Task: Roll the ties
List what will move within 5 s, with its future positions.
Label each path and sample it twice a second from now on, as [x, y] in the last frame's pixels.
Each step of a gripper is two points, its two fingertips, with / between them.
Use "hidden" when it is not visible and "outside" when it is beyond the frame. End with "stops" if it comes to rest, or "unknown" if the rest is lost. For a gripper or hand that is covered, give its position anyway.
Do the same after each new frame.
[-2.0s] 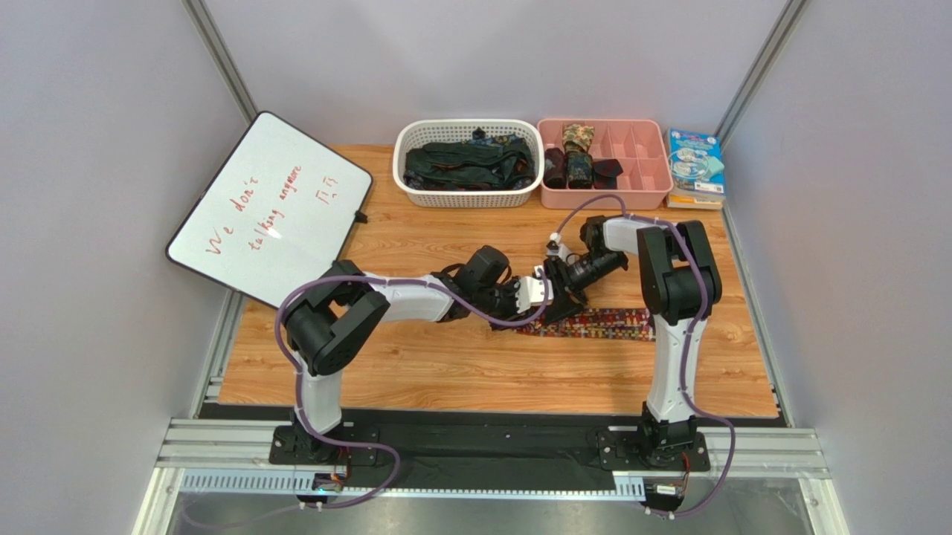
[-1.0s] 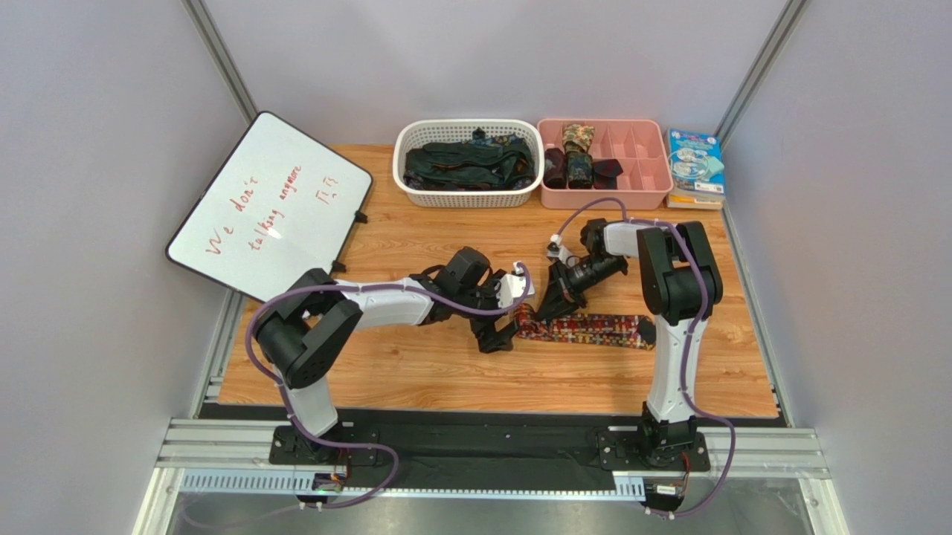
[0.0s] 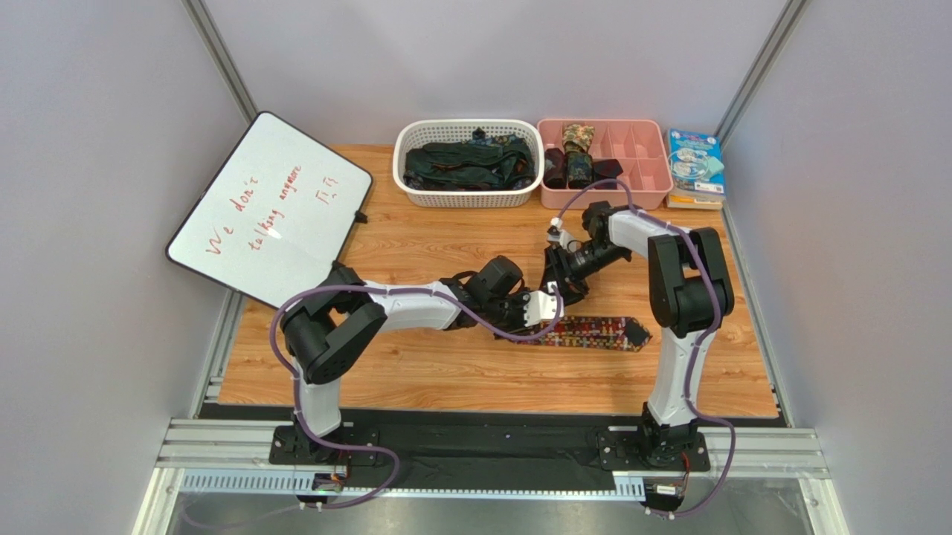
robot's left gripper: [525, 323]/[525, 333] [527, 318]/[529, 333] [507, 290]/[517, 328] [503, 302]/[513, 340] [519, 314]/[522, 353] [521, 334]/[521, 349] [521, 335]/[521, 349] [517, 329]/[516, 360] [518, 320]/[520, 356] [531, 329]/[534, 346] [533, 329]/[537, 344]
robot's right gripper: [534, 306]/[542, 311] [530, 322]/[535, 325] [536, 330]/[536, 330] [537, 329]/[537, 329] [530, 335]/[530, 335] [527, 340]/[528, 341] [534, 337]/[539, 340] stops

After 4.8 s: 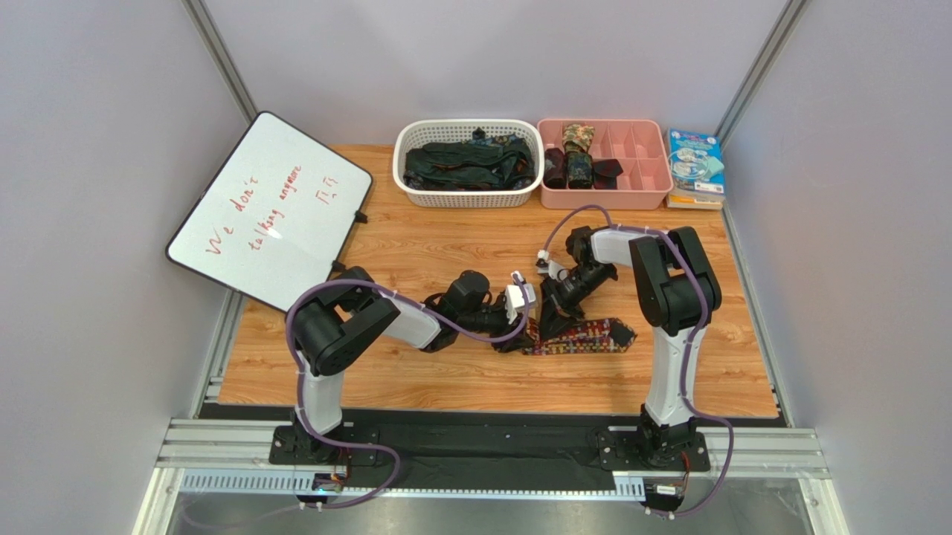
robot's left gripper: [533, 329]/[536, 344] [536, 328]/[542, 346] [538, 329]/[541, 346] [538, 334]/[539, 350] [538, 335]/[539, 350] [537, 333]/[539, 348] [535, 330]/[540, 359] [521, 330]/[530, 364] [537, 323]/[547, 353] [536, 324]/[539, 339] [535, 326]/[537, 340]
robot's right gripper: [539, 341]/[539, 341] [538, 341]/[538, 341] [538, 340]/[538, 340] [549, 323]/[556, 326] [542, 326]/[549, 332] [541, 330]/[541, 330] [552, 337]/[552, 337] [557, 338]/[557, 338] [554, 339]/[554, 339] [547, 326]/[549, 327] [553, 313]/[563, 319]

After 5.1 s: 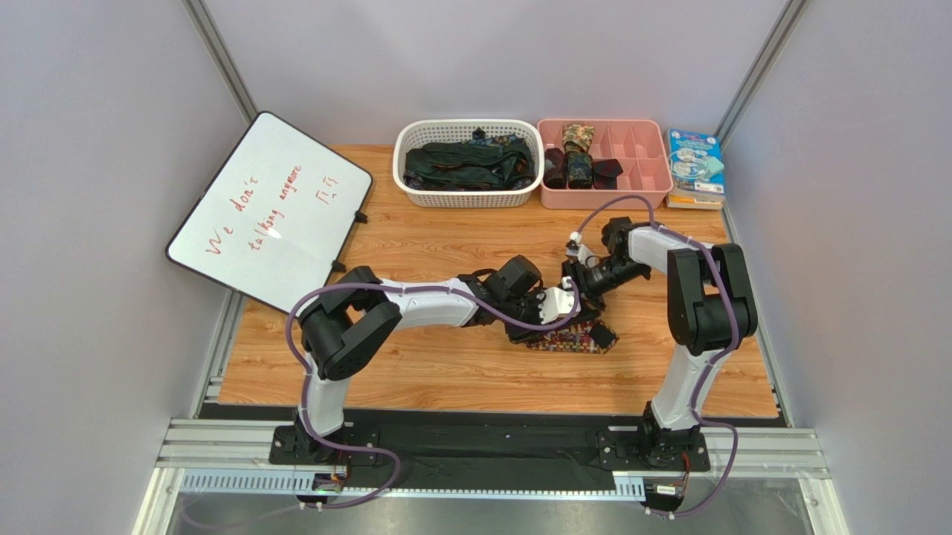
multicoloured patterned tie: [571, 336] [571, 337] [573, 337] [562, 335] [552, 334] [549, 331] [550, 330] [553, 330] [550, 330] [543, 328] [541, 330]
robot's left gripper: [535, 326]/[537, 340] [528, 318]/[535, 345] [534, 314]/[544, 347] [532, 325]/[536, 358] [532, 331]/[534, 342] [528, 328]/[530, 340] [530, 325]/[532, 338] [519, 313]/[525, 344] [535, 307]/[539, 343] [537, 316]/[541, 345] [538, 322]/[542, 341]
robot's right gripper: [549, 320]/[557, 325] [551, 330]/[551, 330] [558, 336]/[558, 336] [549, 335]/[549, 335] [536, 337]/[536, 337] [544, 314]/[555, 319] [534, 325]/[534, 325] [545, 331]/[545, 331] [551, 332]/[551, 332] [543, 333]/[543, 333] [541, 332]/[541, 332]

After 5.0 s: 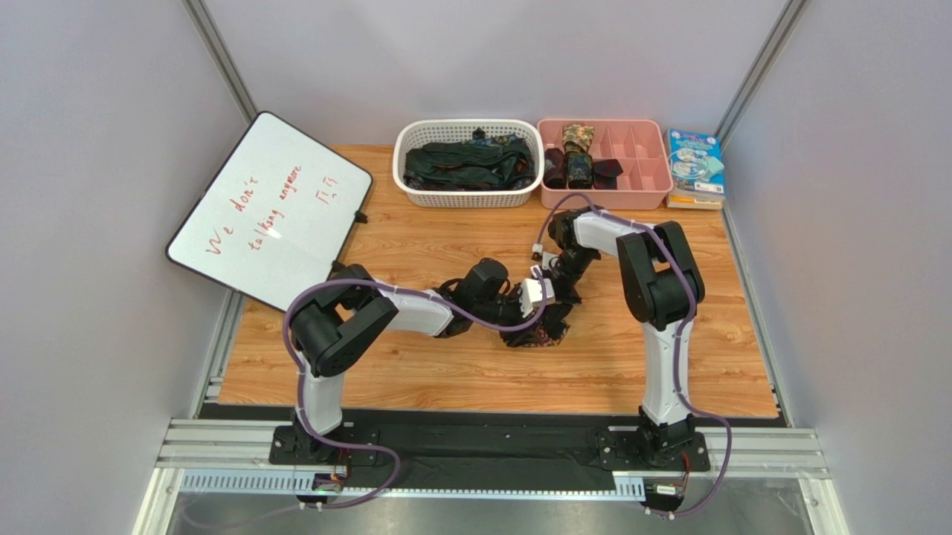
multicoloured patterned tie: [541, 330] [541, 330] [542, 328] [543, 327] [543, 327] [540, 325] [541, 309] [596, 188] [633, 162] [637, 174] [633, 177]
robot's left gripper: [538, 322]/[542, 341] [537, 322]/[539, 341] [538, 323]/[540, 341] [537, 323]/[540, 340] [537, 323]/[540, 341] [536, 322]/[539, 339] [507, 309]/[518, 342] [469, 269]/[486, 304] [444, 273]/[465, 306] stops
robot's right gripper: [541, 332]/[541, 332] [559, 315]/[574, 322] [542, 310]/[564, 330] [538, 315]/[552, 330] [534, 316]/[546, 329] [538, 321]/[538, 321] [542, 314]/[542, 314] [600, 178]/[600, 179] [642, 153]/[642, 153] [643, 170]/[643, 170] [633, 178]/[633, 178]

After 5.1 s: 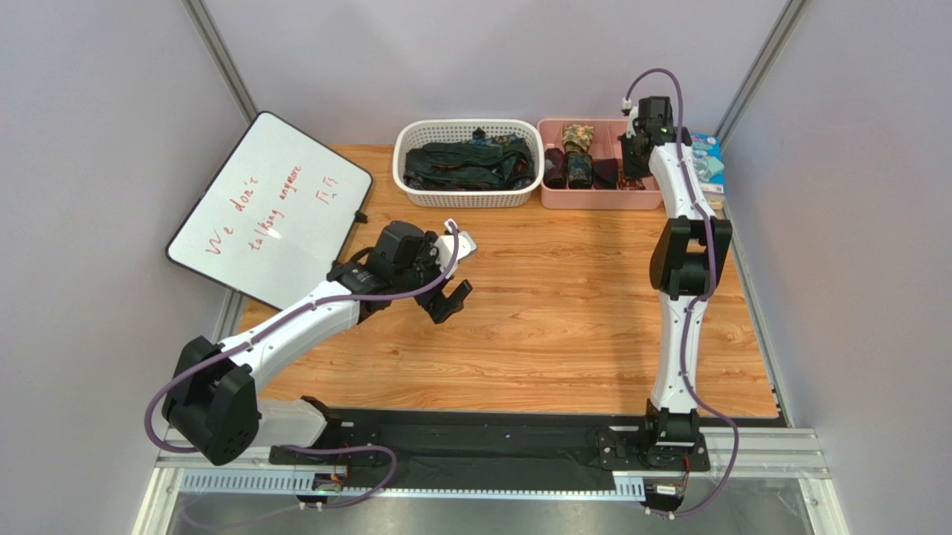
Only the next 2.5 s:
robot's left gripper: [440, 274]/[461, 306] [437, 274]/[459, 305] [428, 259]/[452, 287] [425, 254]/[450, 281] [420, 261]/[446, 288] [415, 257]/[442, 282]
robot's right gripper: [632, 179]/[632, 179] [622, 181]/[637, 179] [628, 144]/[650, 142] [632, 174]/[637, 173] [629, 186]/[634, 186] [621, 170]/[635, 169]

